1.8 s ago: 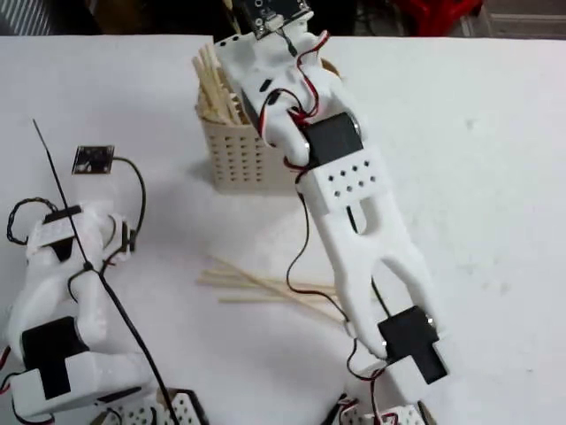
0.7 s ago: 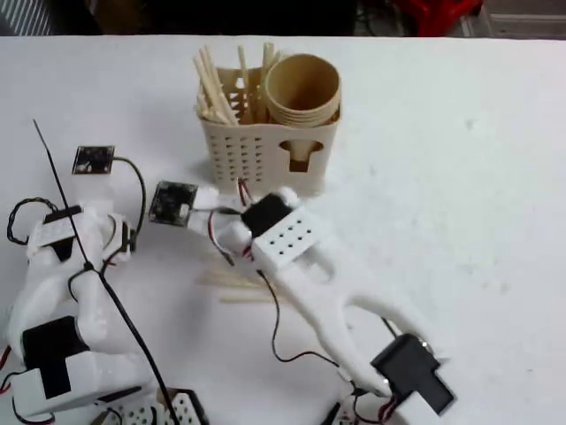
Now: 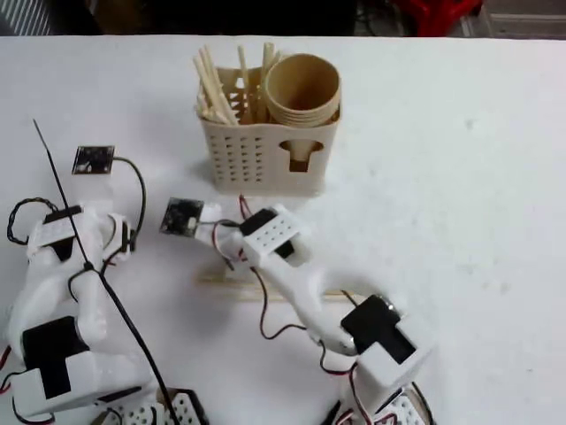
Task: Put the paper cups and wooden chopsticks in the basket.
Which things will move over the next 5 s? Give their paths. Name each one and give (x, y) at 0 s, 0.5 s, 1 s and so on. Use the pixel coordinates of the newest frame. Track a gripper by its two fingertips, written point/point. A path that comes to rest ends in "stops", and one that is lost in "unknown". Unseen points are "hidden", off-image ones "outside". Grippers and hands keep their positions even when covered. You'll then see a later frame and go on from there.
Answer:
wooden chopstick: (279, 290) (279, 290) (279, 290) (279, 291) (279, 293) (279, 285) (285, 265) (274, 187) (263, 110) (256, 71) (254, 90)
wooden chopstick: (278, 281) (278, 281) (278, 282) (277, 285) (276, 290) (275, 282) (285, 262) stops
wooden chopstick: (272, 287) (272, 288) (272, 288) (271, 290) (271, 291) (269, 284) (281, 267) stops
right gripper: (248, 283)/(255, 264) (254, 286)/(261, 267) (261, 289)/(266, 270) (264, 294)/(268, 276) (264, 299)/(267, 282) (262, 285)/(264, 275) (271, 263)/(274, 256) (264, 191)/(270, 186) (257, 119)/(267, 116) (248, 72)/(263, 70) (235, 60)/(260, 58)

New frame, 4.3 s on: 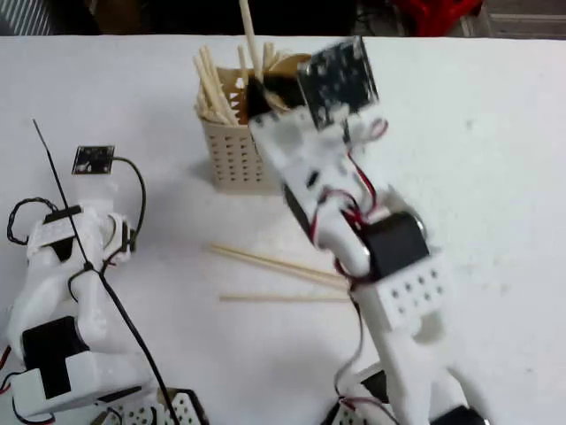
wooden chopstick: (256, 64) (255, 82) (253, 101) (253, 111) stops
wooden chopstick: (284, 263) (285, 263) (285, 263) (286, 263) (285, 263) (285, 261) (292, 254) (293, 254) (294, 257) (295, 260) (292, 266)
wooden chopstick: (281, 268) (282, 268) (283, 268) (283, 268) (281, 268) (281, 266) (290, 259) (290, 259) (291, 262) (291, 266) (288, 270)
right gripper: (253, 76)/(264, 74) (240, 65)/(261, 63) (227, 53)/(258, 51) (244, 103)/(275, 99) (263, 195)/(282, 184) (267, 266)/(276, 247) (269, 252)/(279, 234) (273, 249)/(284, 231) (273, 254)/(284, 237) (274, 260)/(284, 244) (274, 265)/(283, 251)

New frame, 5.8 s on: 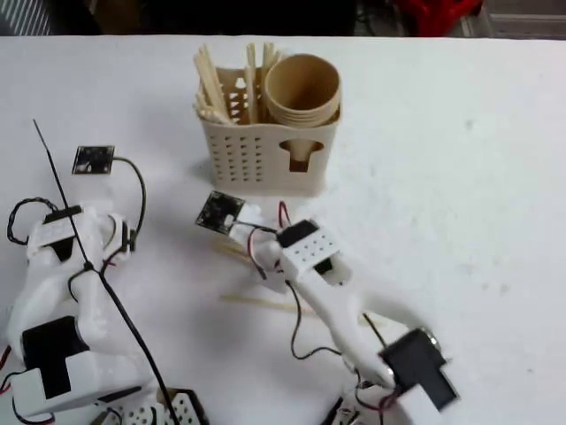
wooden chopstick: (287, 274) (287, 269) (276, 169) (265, 69) (246, 56) (239, 98) (240, 112) stops
wooden chopstick: (284, 278) (282, 275) (279, 276) (276, 276) (276, 276) (277, 276) (279, 278) (279, 278) (284, 271) (250, 155) (228, 62)
right gripper: (274, 274)/(282, 261) (274, 267)/(278, 260) (263, 159)/(271, 155) (252, 50)/(265, 49) (230, 24)/(242, 23) (232, 51)/(258, 45) (256, 202)/(272, 182) (263, 271)/(273, 253) (267, 268)/(272, 259) (245, 163)/(253, 157) (223, 62)/(234, 58)

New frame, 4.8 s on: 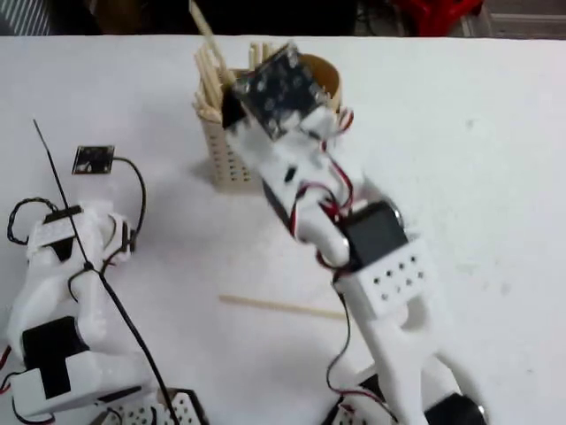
wooden chopstick: (241, 113) (241, 113) (241, 113) (235, 124) stops
wooden chopstick: (225, 69) (233, 51) (237, 51) (241, 108) stops
wooden chopstick: (294, 309) (294, 309) (294, 309) (294, 309) (294, 309) (294, 309) (294, 305) (299, 284) (276, 172) (235, 55) (244, 79)
right gripper: (227, 86)/(238, 81) (217, 27)/(227, 24) (222, 27)/(233, 24) (244, 84)/(270, 69) (262, 297)/(265, 273) (272, 314)/(275, 297) (274, 307)/(276, 295) (276, 280)/(279, 272) (253, 155)/(261, 150) (232, 34)/(247, 31) (278, 69)/(299, 63)

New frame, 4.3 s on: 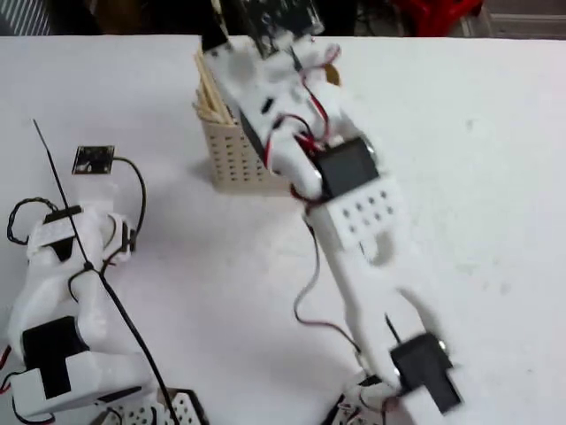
beige perforated basket: (268, 133) (268, 133) (268, 133) (268, 133) (268, 133) (268, 133) (268, 133) (266, 138) (247, 155) (220, 175) (218, 168)
stack of brown paper cups: (302, 99) (302, 99) (302, 99) (302, 99) (302, 99) (302, 99) (302, 99) (301, 110) (282, 142) (255, 174) (253, 167)
bundle of wooden chopsticks: (228, 99) (228, 99) (228, 99) (228, 99) (228, 99) (228, 99) (228, 99) (226, 111) (205, 148) (178, 187) (178, 183)
wooden chopstick: (256, 101) (256, 101) (256, 101) (256, 101) (256, 101) (256, 101) (256, 101) (254, 111) (232, 147) (203, 186) (203, 182)
wooden chopstick: (252, 104) (253, 104) (254, 103) (254, 103) (254, 103) (254, 103) (254, 103) (251, 112) (228, 147) (198, 187) (198, 183)
wooden chopstick: (233, 124) (233, 124) (233, 124) (233, 124) (233, 124) (233, 124) (233, 124) (231, 131) (210, 158) (183, 190) (182, 186)
wooden chopstick: (241, 108) (241, 107) (242, 106) (242, 105) (242, 105) (241, 105) (241, 105) (238, 118) (216, 153) (189, 188) (189, 184)
wooden chopstick: (232, 46) (241, 70) (249, 93) (252, 102) (251, 102) (250, 101) (250, 101) (248, 111) (225, 147) (194, 188) (194, 183)
left gripper: (108, 232)/(99, 232) (108, 232)/(99, 232) (108, 232)/(99, 232) (108, 232)/(99, 232) (108, 232)/(99, 232) (108, 232)/(99, 232) (108, 232)/(99, 232) (108, 232)/(99, 232) (108, 232)/(99, 232) (111, 221)/(102, 221) (112, 181)/(103, 181)
right gripper: (214, 19)/(225, 18) (260, 55)/(278, 50) (305, 90)/(331, 83) (323, 104)/(352, 96) (321, 103)/(353, 96) (320, 102)/(353, 96) (318, 101)/(352, 96) (322, 115)/(342, 111) (310, 143)/(323, 140) (284, 171)/(297, 167) (281, 164)/(294, 160)

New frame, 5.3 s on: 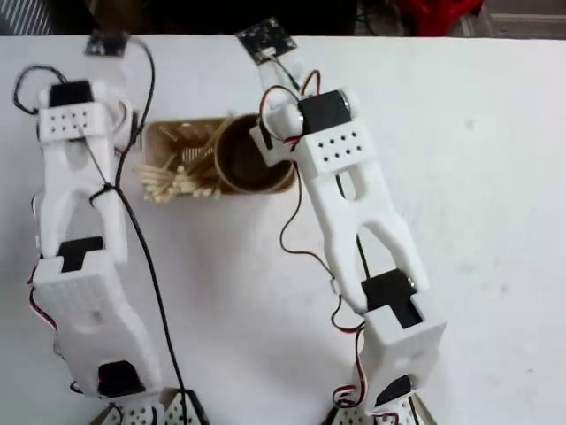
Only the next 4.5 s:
beige perforated basket: (218, 156) (222, 165) (226, 188) (228, 192) (229, 187) stops
stack of brown paper cups: (254, 154) (259, 160) (263, 178) (262, 161) (261, 146) stops
bundle of wooden chopsticks: (180, 172) (183, 184) (187, 216) (191, 200) (190, 173) stops
wooden chopstick: (205, 170) (208, 180) (211, 208) (218, 193) (218, 165) (216, 161) stops
wooden chopstick: (200, 171) (202, 181) (206, 211) (212, 195) (212, 167) (210, 163) stops
wooden chopstick: (185, 175) (187, 187) (190, 219) (197, 206) (199, 181) stops
wooden chopstick: (192, 173) (194, 184) (197, 215) (202, 200) (203, 172) (201, 167) stops
wooden chopstick: (196, 172) (199, 183) (202, 213) (208, 197) (207, 169) (205, 165) stops
left gripper: (108, 146)/(99, 146) (99, 134)/(90, 134) (99, 132)/(90, 132) (99, 137)/(90, 137) (47, 127)/(38, 129) (31, 162)/(22, 164) (61, 234)/(52, 235) (90, 305)/(81, 305) (104, 314)/(96, 314) (107, 317)/(98, 317)
right gripper: (281, 151)/(294, 145) (286, 155)/(300, 150) (290, 171)/(304, 166) (285, 161)/(307, 154) (280, 142)/(311, 132) (298, 171)/(326, 162) (328, 226)/(347, 220) (358, 282)/(368, 278) (371, 297)/(380, 294) (376, 300)/(385, 297)

